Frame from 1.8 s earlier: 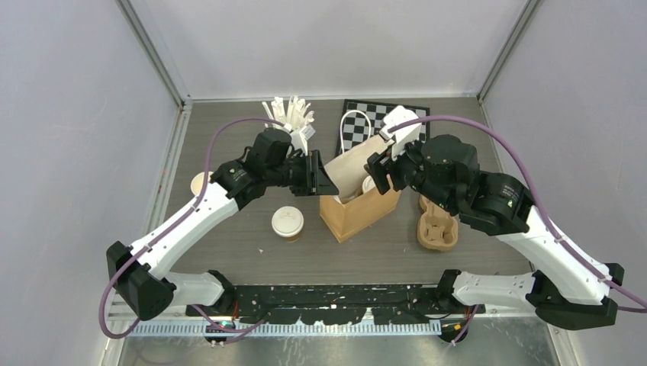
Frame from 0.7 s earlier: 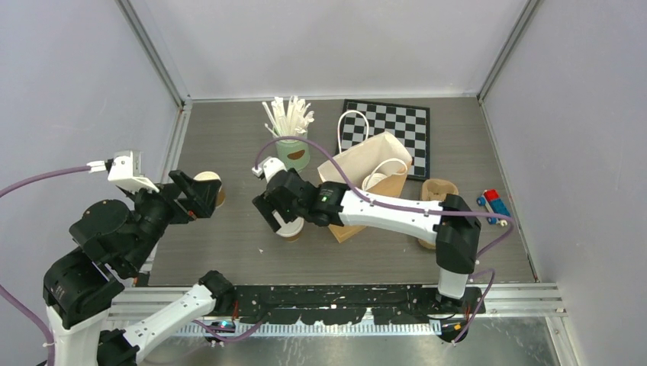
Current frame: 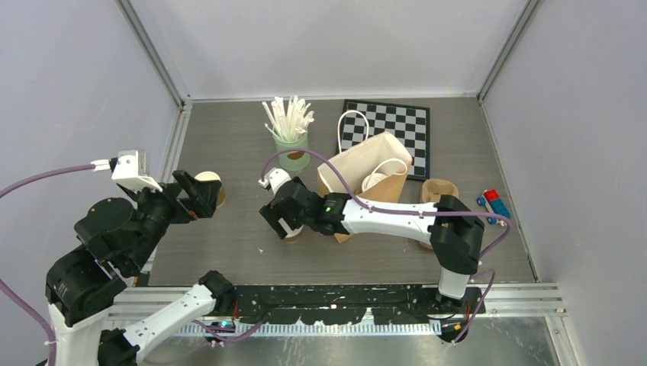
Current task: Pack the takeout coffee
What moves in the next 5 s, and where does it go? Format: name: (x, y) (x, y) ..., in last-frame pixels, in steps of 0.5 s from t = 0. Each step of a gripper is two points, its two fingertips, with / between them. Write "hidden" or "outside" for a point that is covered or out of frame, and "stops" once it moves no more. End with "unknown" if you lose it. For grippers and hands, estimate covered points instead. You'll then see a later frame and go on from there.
coffee cup with white lid: (288, 223) (288, 223) (288, 223) (288, 223) (288, 223) (288, 223) (288, 223) (288, 223) (281, 200) (327, 142) (359, 138)
robot's left gripper: (184, 182)/(220, 179) (184, 183)/(220, 180) (184, 183)/(220, 180) (186, 183)/(221, 181) (187, 183)/(223, 181) (188, 183)/(223, 181) (189, 183)/(224, 181) (189, 184)/(224, 182) (194, 182)/(228, 179) (251, 170)/(271, 163) (312, 182)/(327, 174)
robot's right gripper: (275, 225)/(296, 204) (275, 226)/(295, 204) (275, 229)/(294, 207) (275, 229)/(294, 207) (277, 230)/(295, 206) (277, 230)/(295, 206) (278, 231)/(296, 208) (279, 231)/(296, 210) (273, 204)/(294, 182) (323, 144)/(354, 129) (381, 131)/(415, 121)

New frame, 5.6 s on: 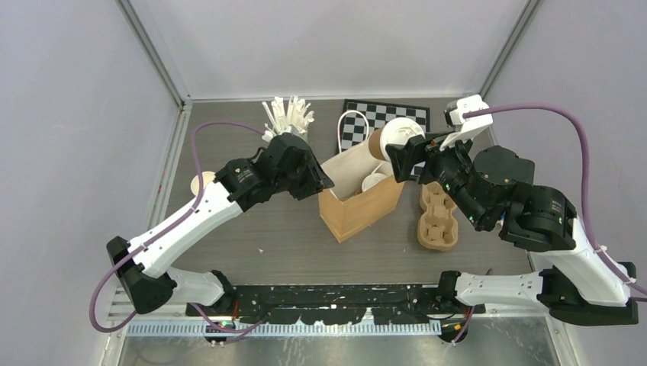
brown paper bag: (360, 191) (356, 188) (347, 191) (344, 197) (341, 201) (325, 207) (318, 218) (322, 213) (326, 207) (330, 203) (334, 205)
coffee cup with white lid: (395, 140) (392, 143) (371, 159) (358, 179) (347, 195) (339, 200) (338, 203) (340, 204) (343, 204) (344, 203) (337, 197)
robot's left gripper: (322, 188)/(331, 183) (320, 180)/(320, 180) (318, 180)/(318, 180) (318, 182)/(318, 182) (307, 178)/(311, 178) (285, 177)/(297, 175) (273, 196)/(286, 192) (267, 213)/(280, 207) (284, 200)/(284, 199) (295, 181)/(296, 181) (301, 179)/(301, 179)
robot's right gripper: (390, 145)/(424, 134) (384, 148)/(419, 135) (365, 168)/(394, 146) (350, 193)/(372, 166) (344, 210)/(361, 182) (336, 212)/(351, 184) (335, 214)/(350, 186) (335, 216)/(351, 189) (339, 215)/(355, 188) (341, 206)/(358, 179) (331, 211)/(343, 182)

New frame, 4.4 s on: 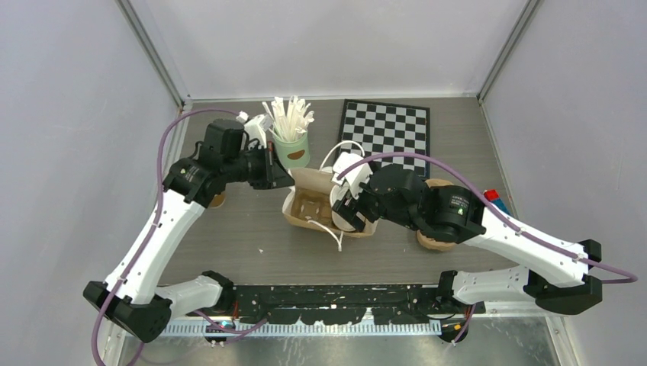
coffee cup with white lid: (345, 204) (339, 200) (331, 179) stops
robot's left gripper: (293, 181)/(293, 181) (300, 180)/(300, 180) (296, 181)/(299, 182) (278, 196)/(293, 198) (280, 201)/(291, 202) (285, 207)/(286, 207) (287, 209)/(288, 209) stops
robot's right gripper: (341, 209)/(358, 181) (333, 209)/(347, 180) (332, 223)/(340, 194) (333, 225)/(339, 195) (329, 226)/(332, 197) (328, 223)/(332, 193) (343, 220)/(350, 191) (347, 218)/(357, 190) (351, 217)/(362, 190) (334, 209)/(344, 181) (325, 206)/(334, 179)

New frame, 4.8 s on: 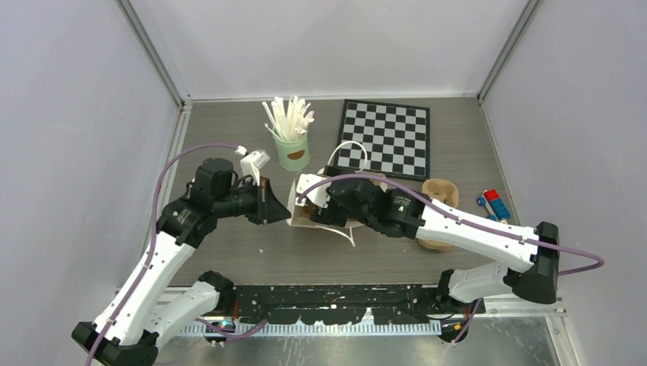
robot's right gripper: (328, 206)/(337, 178) (333, 208)/(342, 180) (343, 209)/(353, 181) (352, 209)/(361, 181) (347, 209)/(356, 181) (335, 206)/(343, 178) (322, 211)/(326, 183) (318, 209)/(322, 181) stops

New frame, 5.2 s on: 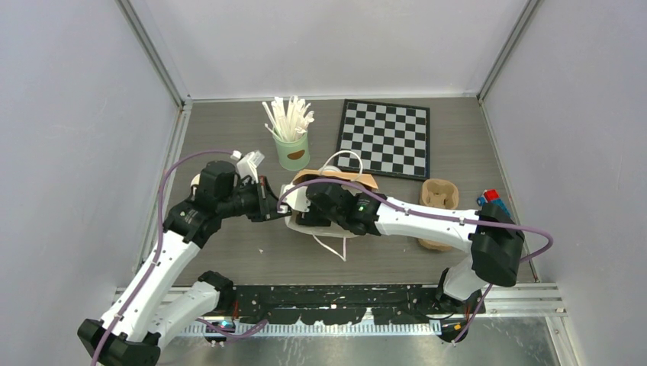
robot's right gripper: (316, 209)/(322, 183) (316, 211)/(322, 184) (315, 215)/(320, 186) (317, 220)/(322, 191) (325, 215)/(327, 200) (317, 219)/(322, 192) (324, 221)/(328, 191) (324, 222)/(325, 193) (320, 212)/(320, 193) (315, 209)/(317, 190) (306, 203)/(312, 185)

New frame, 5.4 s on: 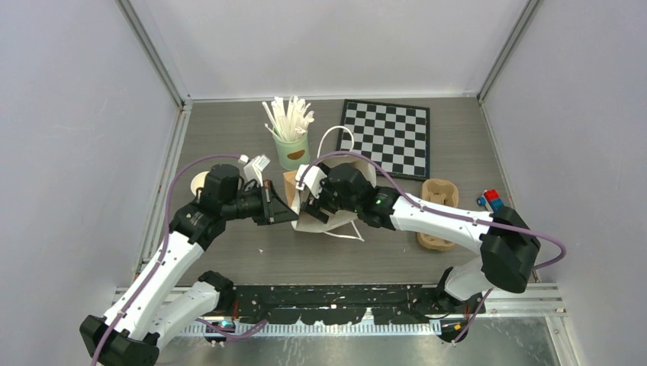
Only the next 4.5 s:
robot's right gripper: (309, 207)/(320, 182) (311, 215)/(318, 186) (306, 206)/(313, 180) (309, 203)/(314, 184) (316, 214)/(321, 184) (323, 221)/(318, 190) (321, 216)/(314, 188) (320, 213)/(315, 191) (323, 214)/(319, 192) (323, 207)/(322, 199)

